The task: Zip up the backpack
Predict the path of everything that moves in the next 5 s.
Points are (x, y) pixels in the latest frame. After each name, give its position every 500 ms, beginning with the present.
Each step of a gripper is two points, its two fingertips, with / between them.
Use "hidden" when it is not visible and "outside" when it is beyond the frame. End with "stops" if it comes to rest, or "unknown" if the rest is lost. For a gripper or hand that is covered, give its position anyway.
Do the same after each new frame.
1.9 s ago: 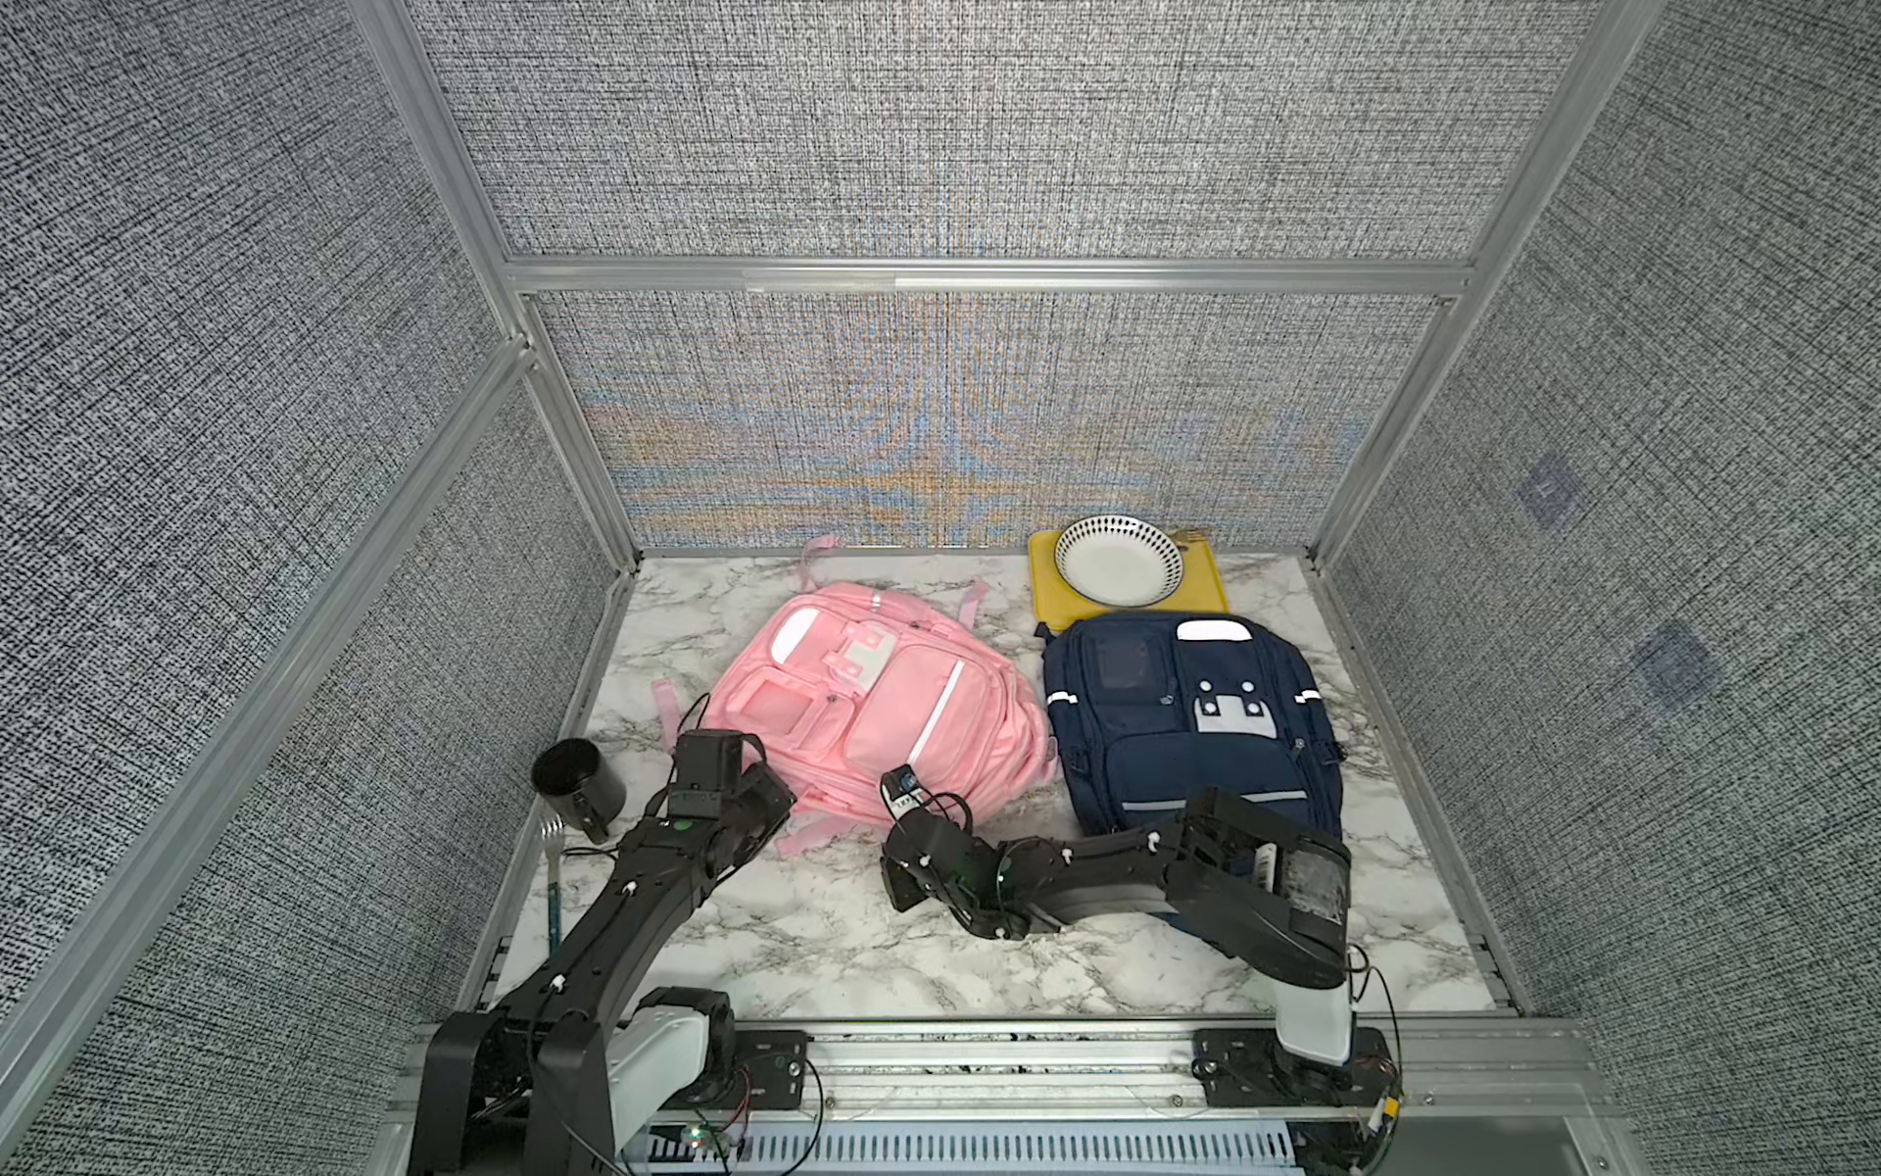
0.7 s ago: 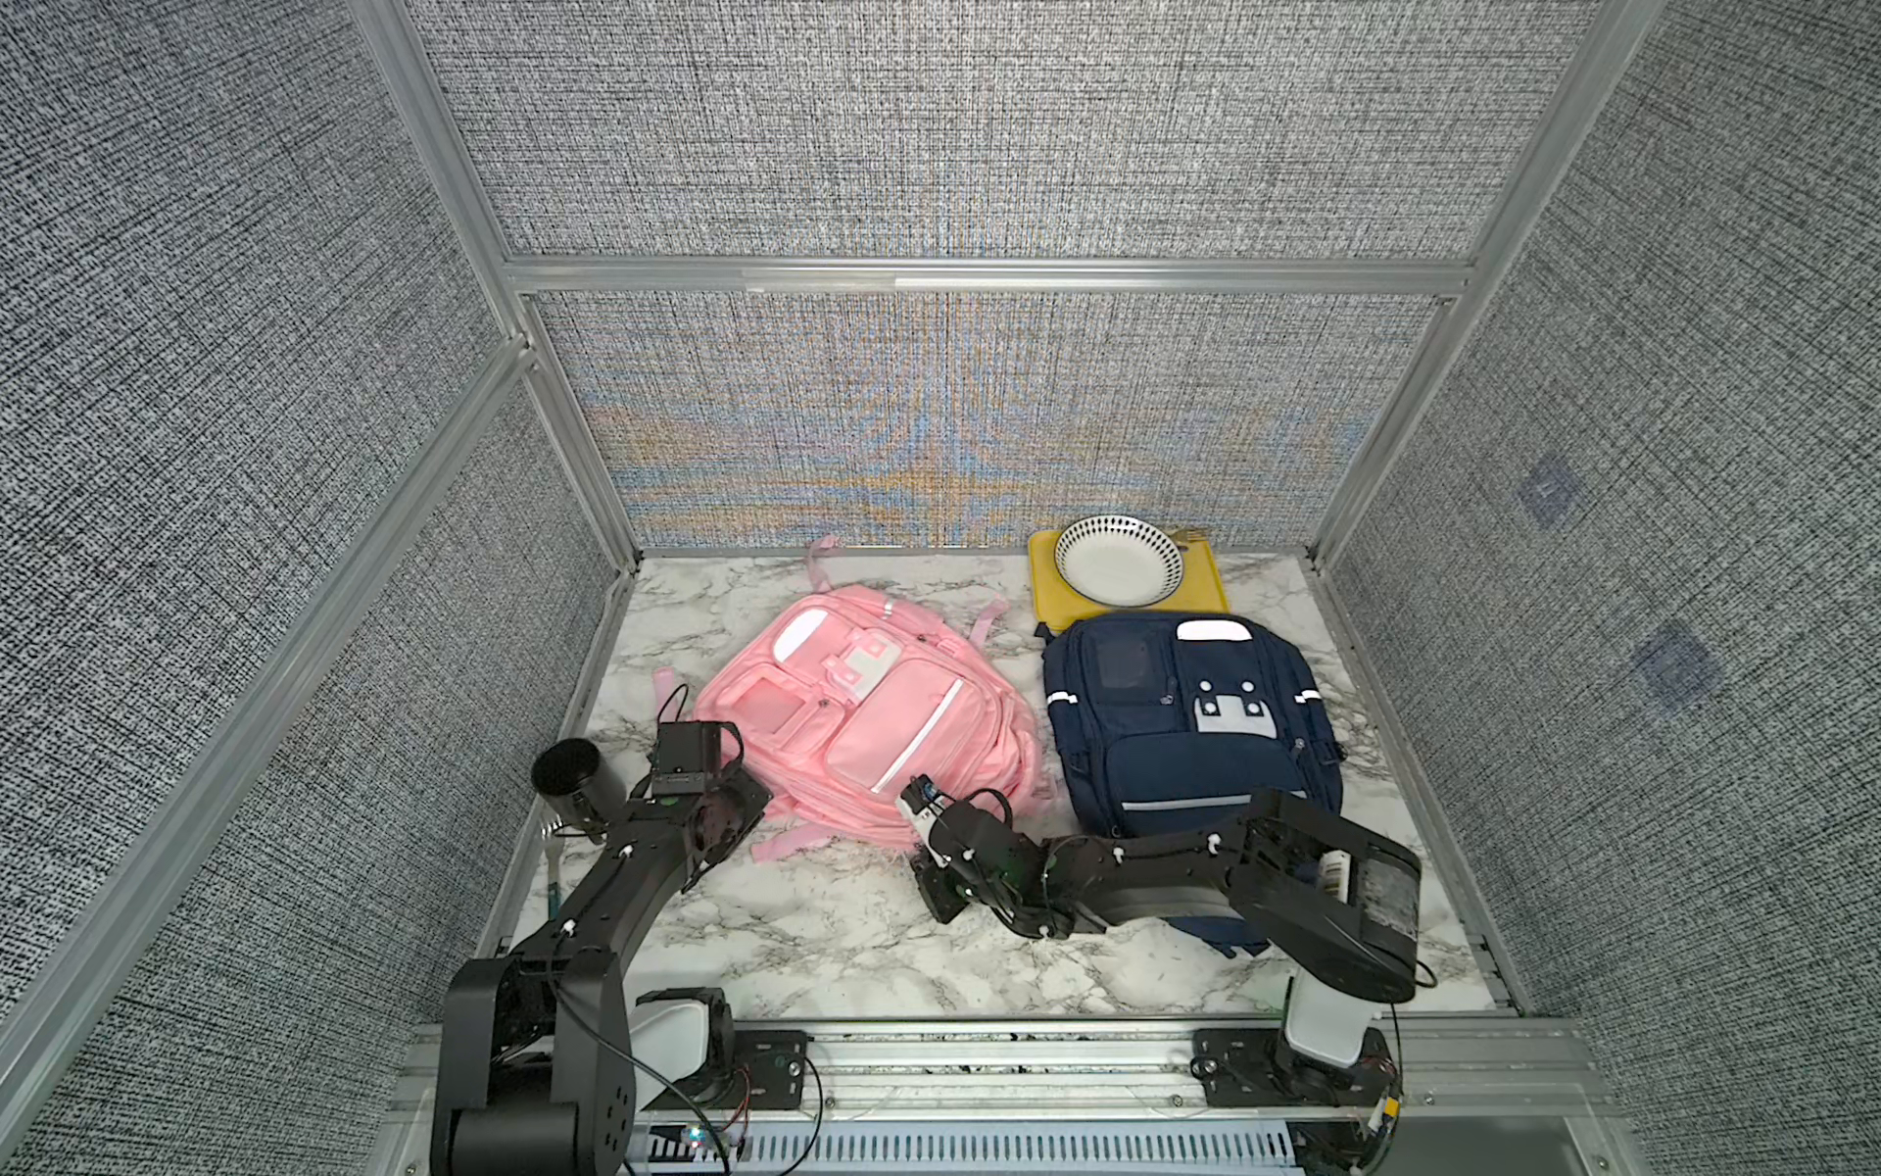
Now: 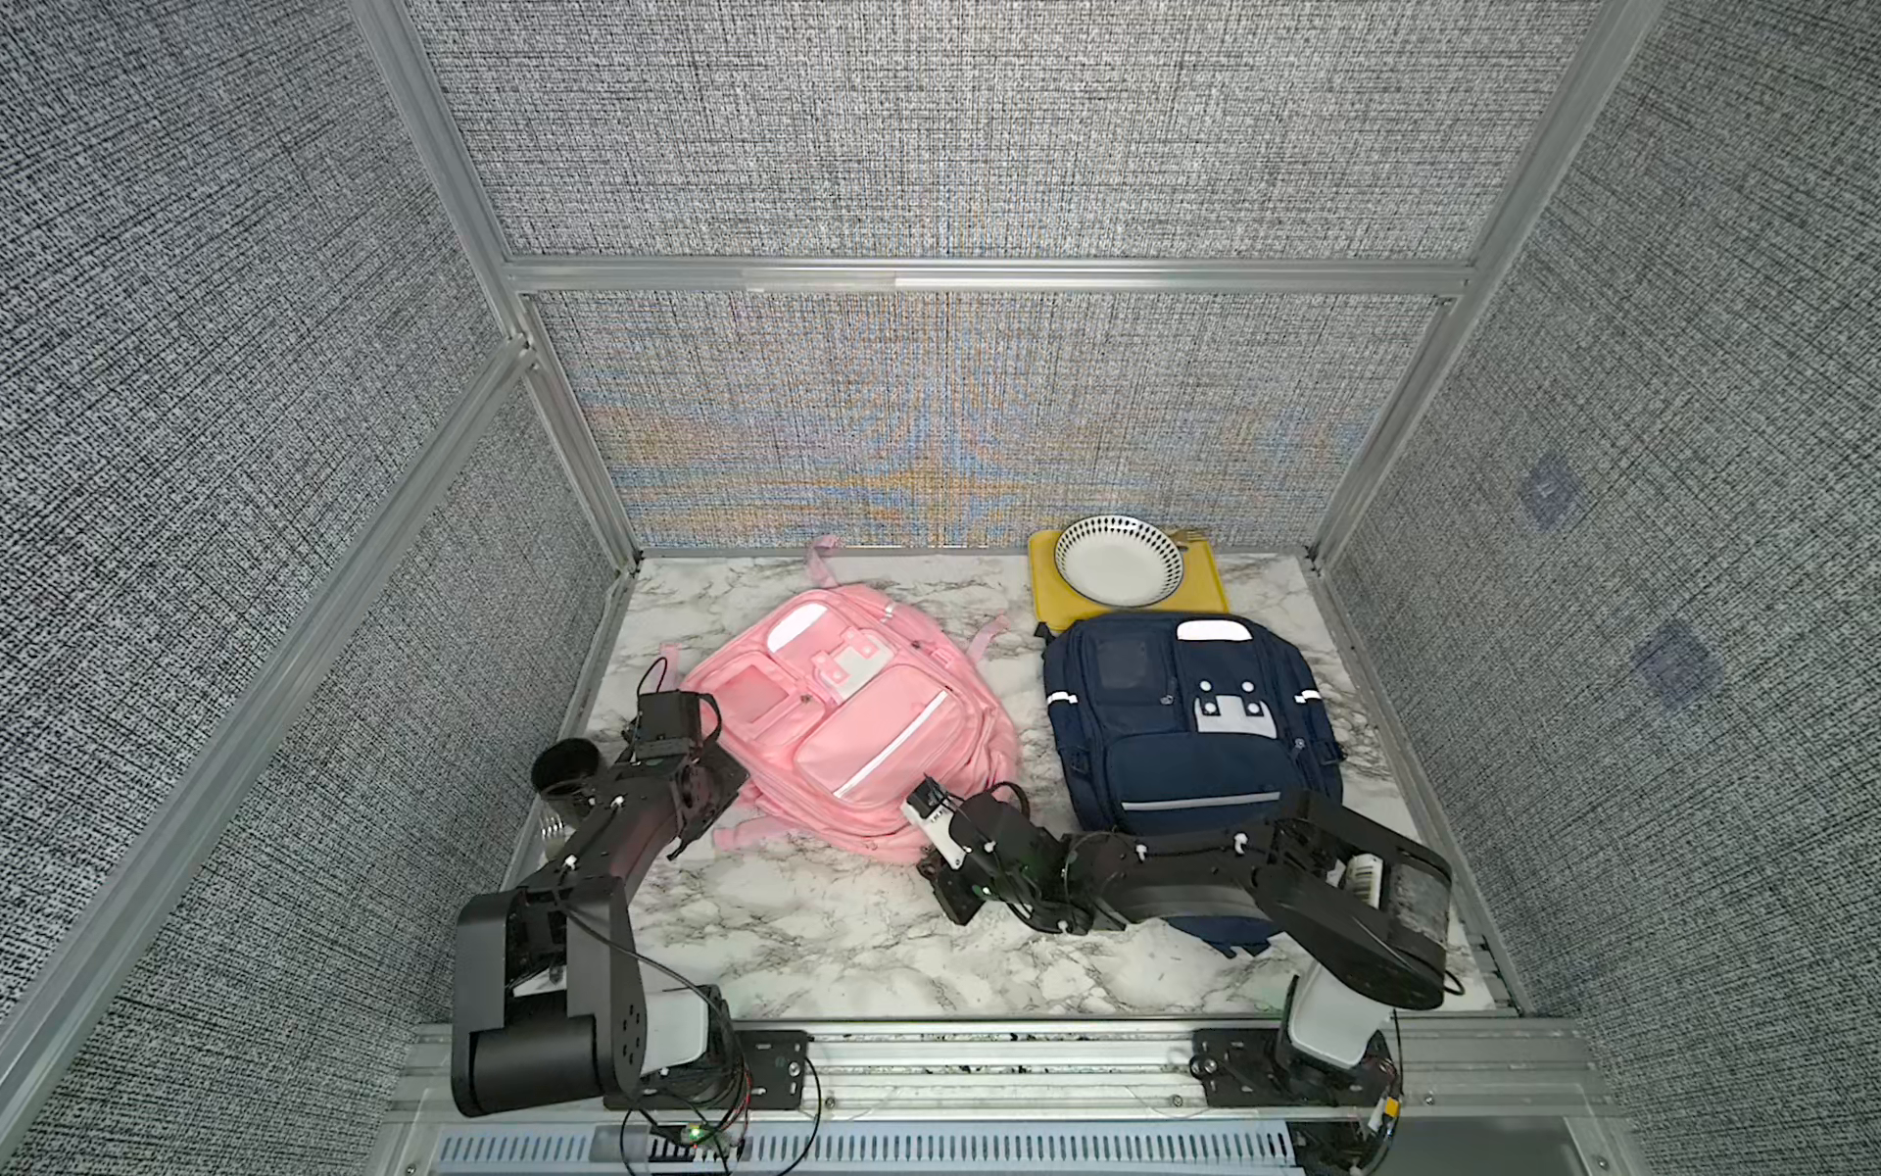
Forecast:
robot's left gripper: (720, 789)/(720, 789) (720, 793)/(746, 770) (763, 827)/(793, 802) (813, 881)/(849, 851) (829, 876)/(868, 843) (813, 861)/(834, 841) (795, 846)/(796, 844) (782, 842)/(784, 840) (778, 834)/(781, 832) (778, 836)/(780, 833) (749, 823)/(763, 808)
robot's right gripper: (921, 867)/(924, 864) (886, 875)/(889, 872) (887, 871)/(890, 869) (885, 871)/(888, 869) (882, 872)/(884, 870) (868, 892)/(871, 889) (858, 899)/(861, 896) (863, 901)/(865, 898) (881, 890)/(884, 887) stops

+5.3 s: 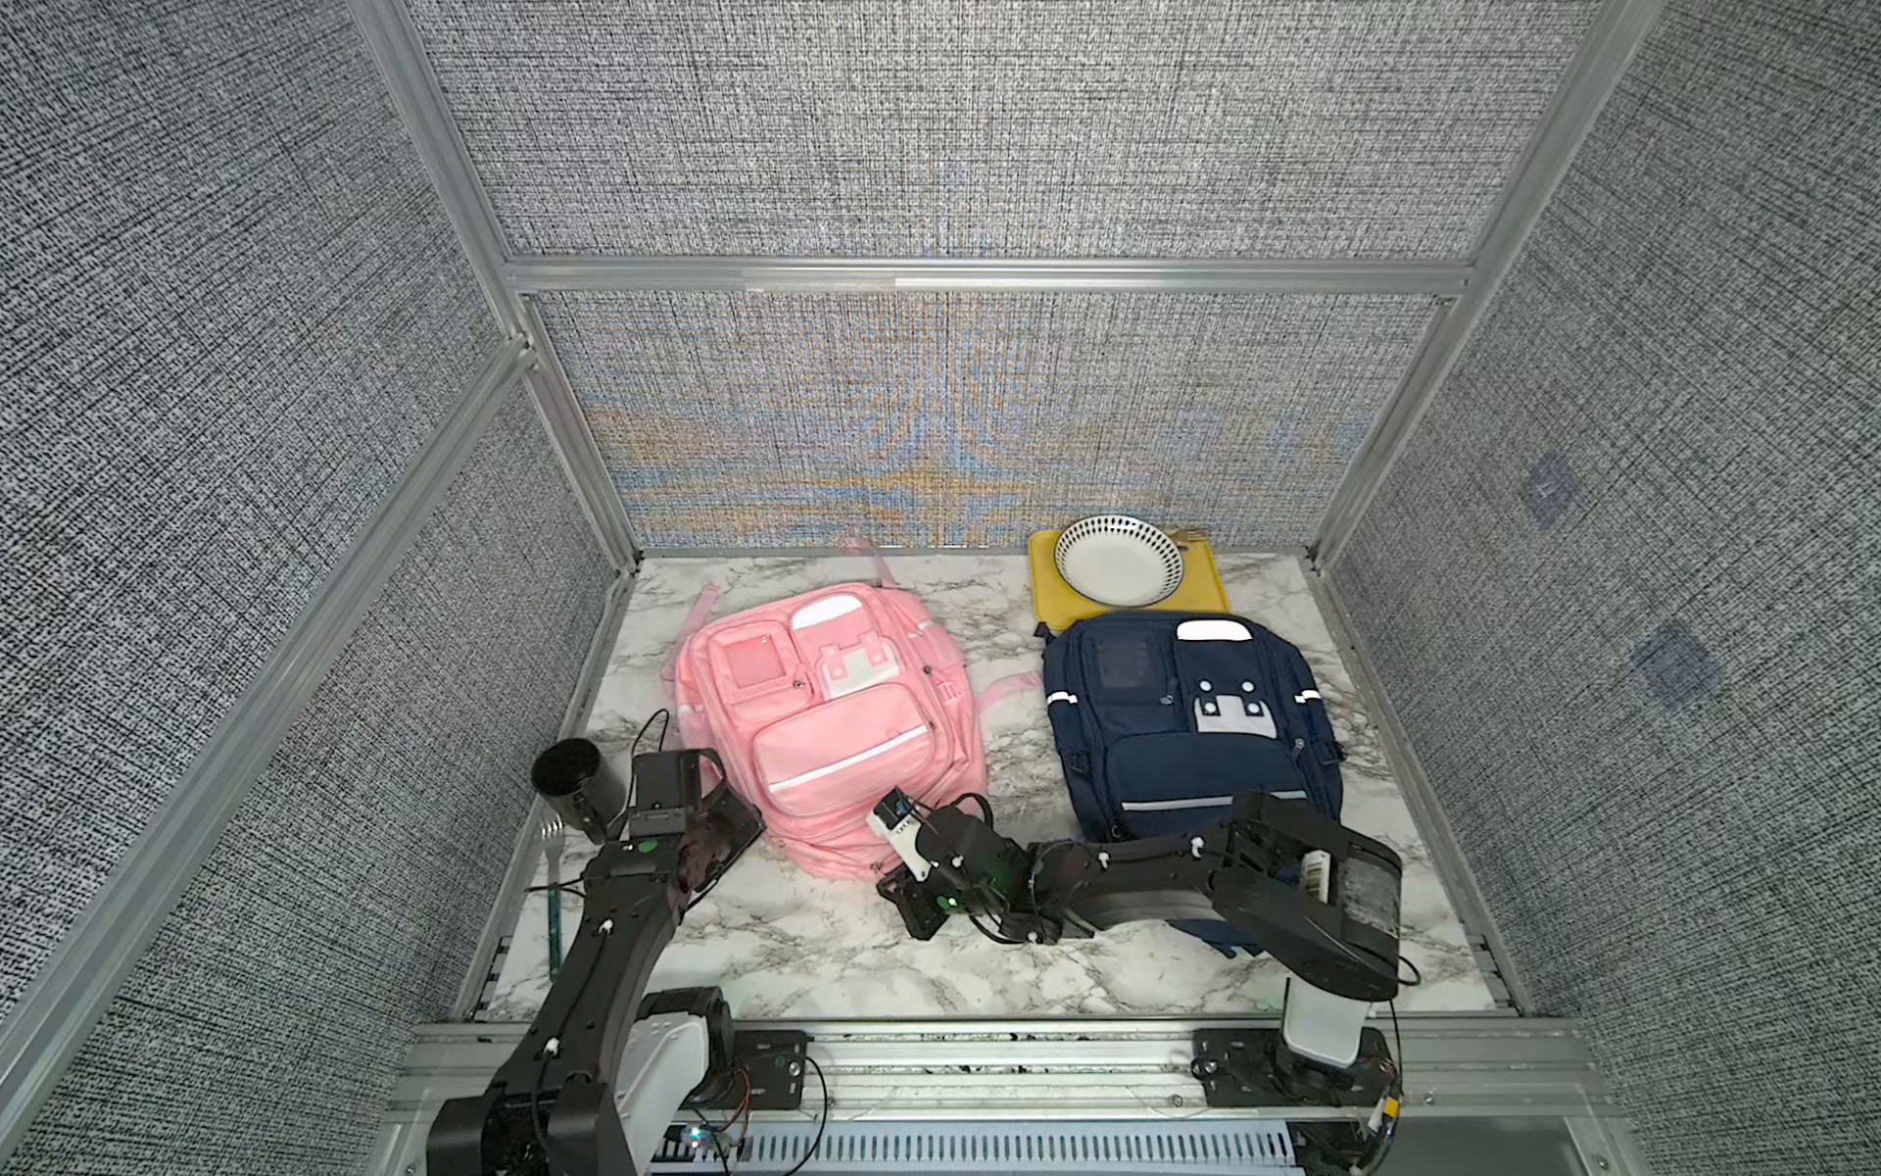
robot's left gripper: (739, 832)/(759, 812) (773, 855)/(795, 832) (772, 857)/(794, 833) (783, 836)/(785, 833) stops
robot's right gripper: (880, 890)/(882, 887) (889, 891)/(892, 889) (871, 913)/(877, 907) (899, 896)/(917, 884) (890, 874)/(915, 852) (876, 914)/(901, 893) (872, 889)/(899, 871) (879, 871)/(896, 860) (884, 869)/(886, 867) (897, 885)/(899, 883) (944, 874)/(947, 872)

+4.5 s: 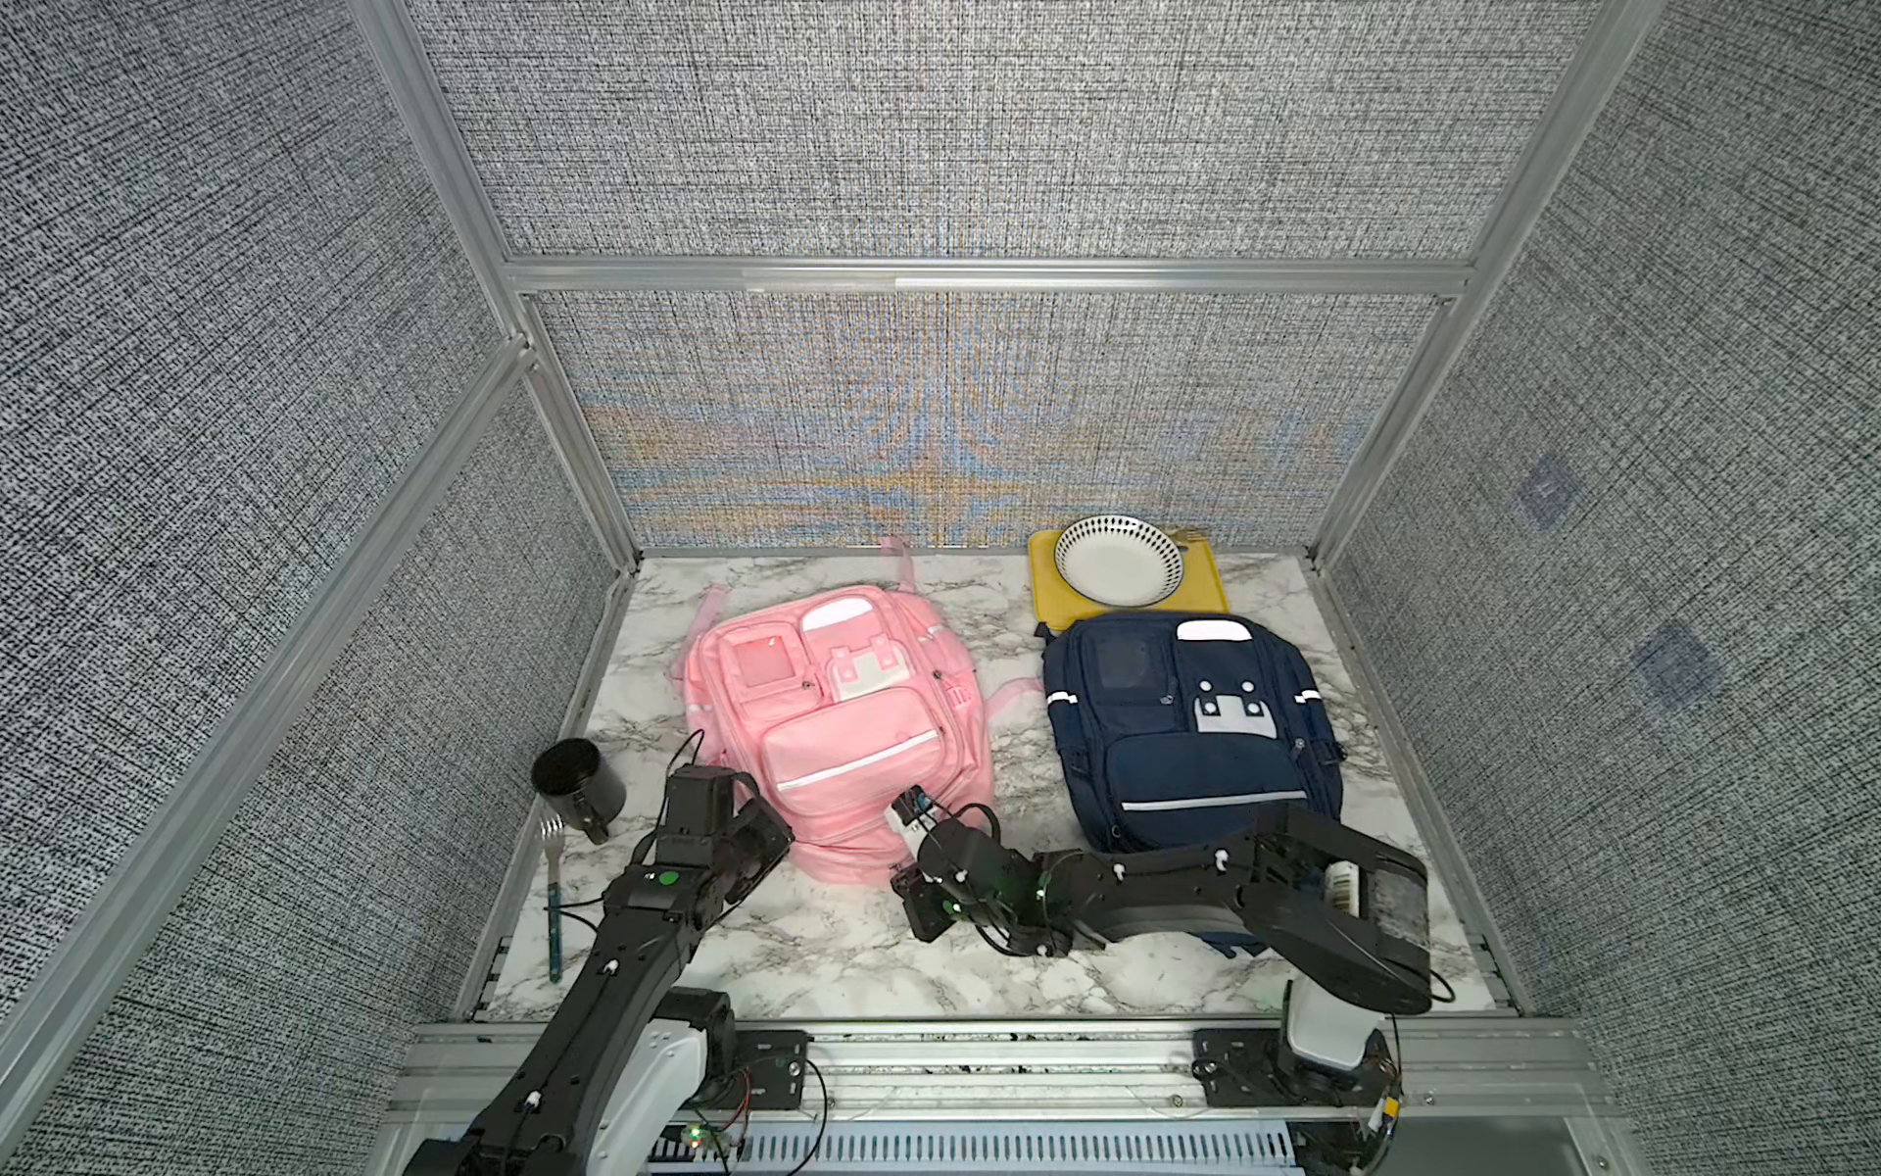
robot's left gripper: (783, 830)/(785, 828) (784, 831)/(786, 829) (761, 826)/(763, 824) (715, 791)/(717, 789) (736, 825)/(755, 804) (797, 869)/(818, 848) (827, 881)/(852, 855) (834, 875)/(857, 851) (834, 857)/(836, 856) (815, 862)/(816, 861) (811, 864)/(812, 863)
robot's right gripper: (894, 885)/(896, 883) (942, 876)/(944, 874) (978, 853)/(981, 851) (942, 848)/(945, 846) (912, 850)/(914, 848) (910, 849)/(912, 848) (907, 850)/(909, 849) (900, 865)/(902, 863) (903, 873)/(905, 871) (934, 873)/(936, 871) (971, 843)/(973, 841)

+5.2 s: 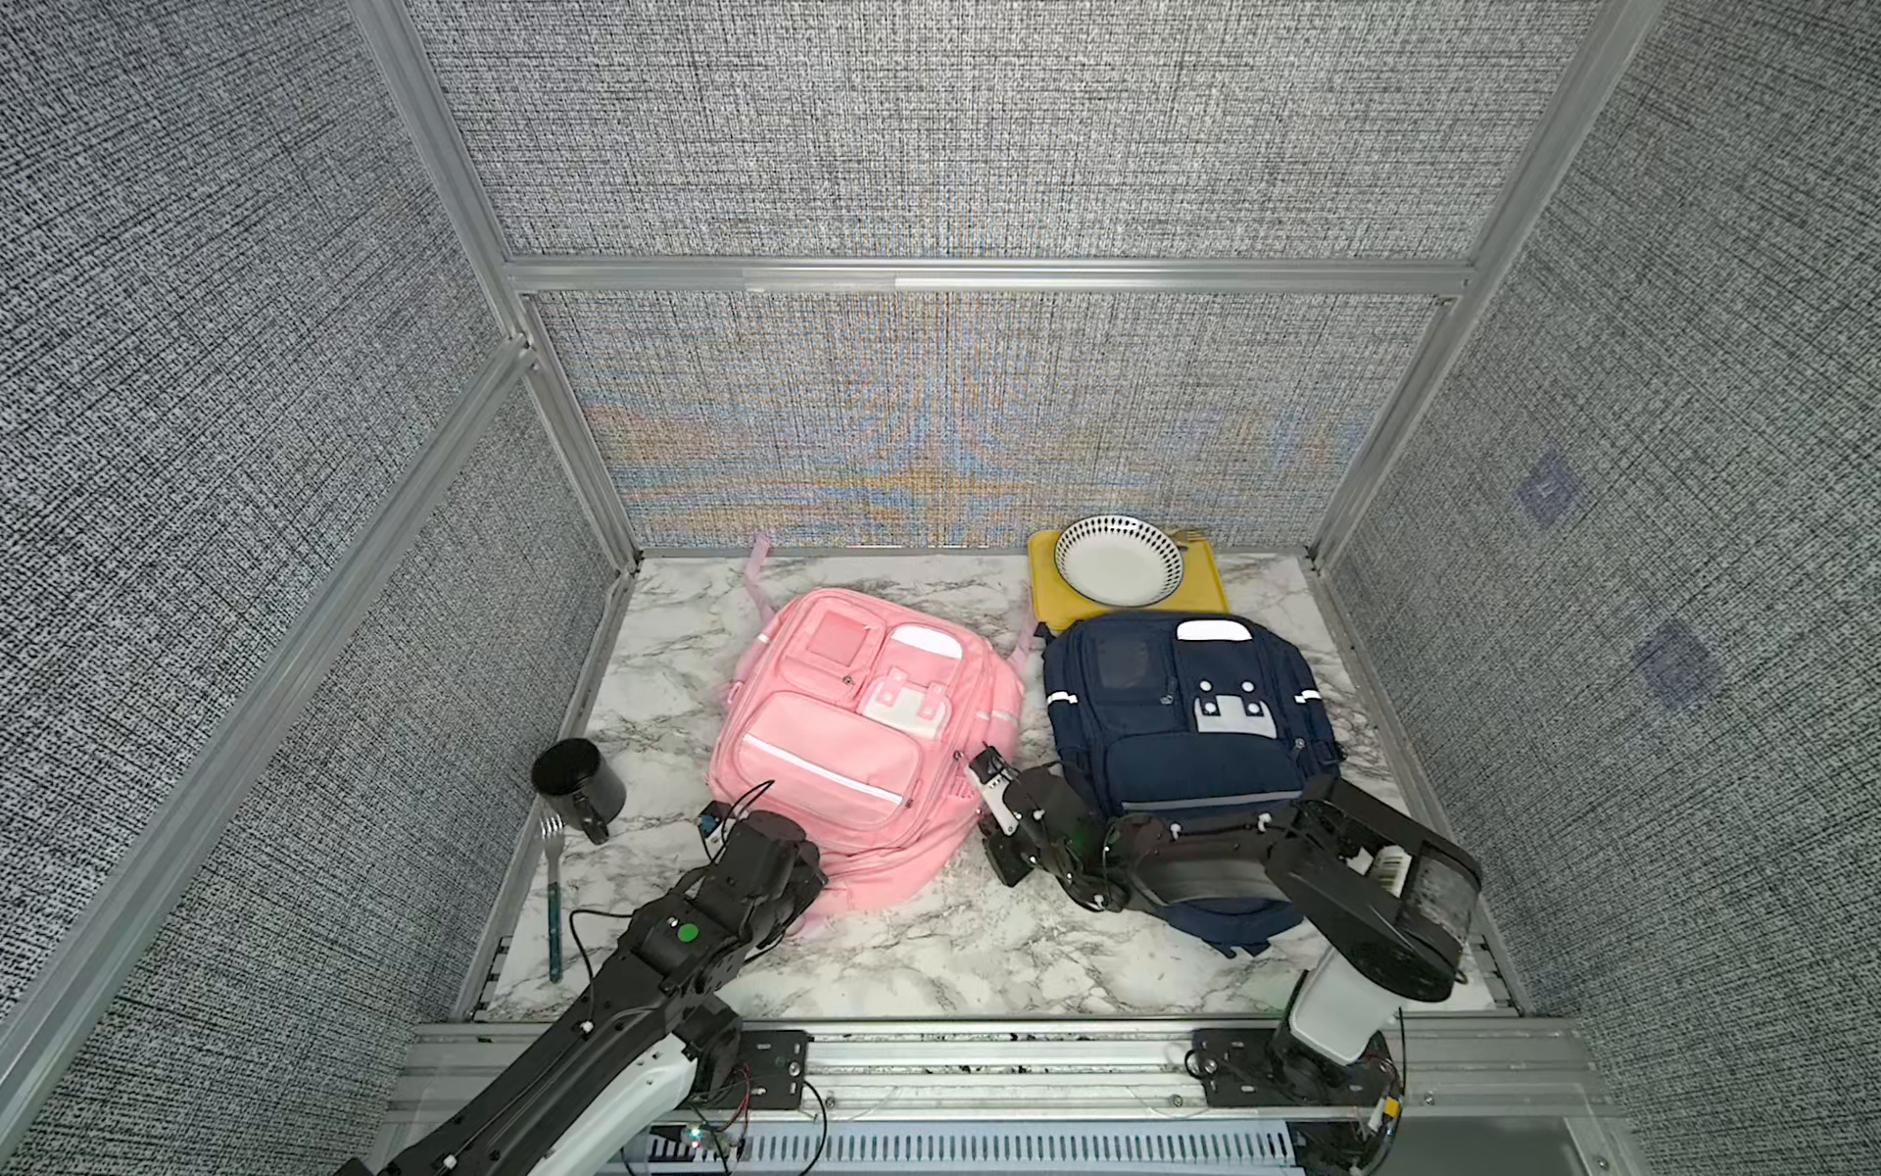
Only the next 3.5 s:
robot's left gripper: (809, 868)/(810, 867) (806, 876)/(807, 875) (822, 877)/(843, 855) (762, 857)/(823, 810) (705, 727)/(786, 719) (670, 712)/(744, 708) (706, 706)/(776, 705) (713, 700)/(783, 702)
robot's right gripper: (983, 825)/(985, 823) (1001, 786)/(1003, 784) (975, 725)/(978, 723) (1003, 736)/(1063, 706) (1219, 735)/(1299, 740) (1207, 715)/(1281, 720) stops

